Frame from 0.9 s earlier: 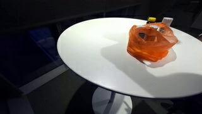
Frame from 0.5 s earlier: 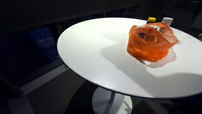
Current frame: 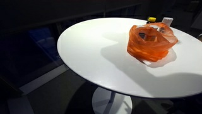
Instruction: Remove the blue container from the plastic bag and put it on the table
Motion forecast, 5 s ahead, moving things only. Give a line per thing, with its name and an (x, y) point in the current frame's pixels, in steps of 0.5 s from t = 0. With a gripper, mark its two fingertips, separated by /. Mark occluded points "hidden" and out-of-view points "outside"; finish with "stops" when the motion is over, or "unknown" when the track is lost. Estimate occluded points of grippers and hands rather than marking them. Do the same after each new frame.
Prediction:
blue container with white lid: (145, 37) (145, 37) (145, 37) (145, 37) (145, 37) (145, 37) (145, 37) (145, 37) (145, 37) (144, 37) (141, 33)
black robot gripper: outside outside outside outside outside (154, 12)/(159, 9) (148, 19)/(154, 16) (142, 28)/(149, 23) (141, 33)/(147, 28) (141, 35)/(144, 31) (142, 28)/(144, 25)

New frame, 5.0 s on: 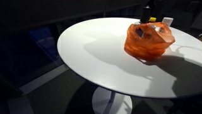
blue container with white lid: (141, 33) (142, 16) (143, 5) (144, 6) (142, 14) (139, 22) (137, 27) (136, 28) stops
black robot gripper: (142, 28)/(144, 25) outside outside outside outside outside (138, 24)/(142, 22) (137, 23)/(143, 21) (137, 22)/(144, 21) outside outside

